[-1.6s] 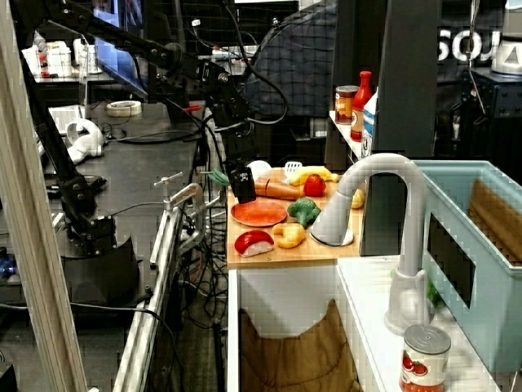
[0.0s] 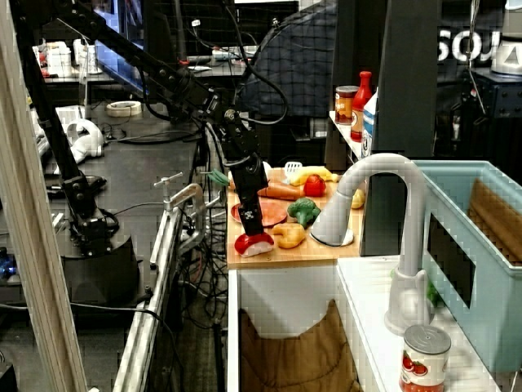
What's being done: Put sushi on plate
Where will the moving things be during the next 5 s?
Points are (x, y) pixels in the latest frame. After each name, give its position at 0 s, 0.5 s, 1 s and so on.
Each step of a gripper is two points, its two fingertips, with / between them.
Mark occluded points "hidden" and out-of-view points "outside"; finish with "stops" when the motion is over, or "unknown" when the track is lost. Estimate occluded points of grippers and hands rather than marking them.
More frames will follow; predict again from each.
red and white sushi piece: (254, 243) (254, 243) (254, 243) (254, 243) (254, 241) (254, 215) (255, 173) (253, 181) (248, 205) (248, 211) (248, 211)
black robot gripper: (255, 234)/(250, 228) (256, 234)/(244, 226) (257, 234)/(241, 225) (252, 243)/(237, 234) (247, 253)/(233, 245) (248, 226)/(235, 221) (250, 180)/(237, 177) (249, 187)/(236, 184) stops

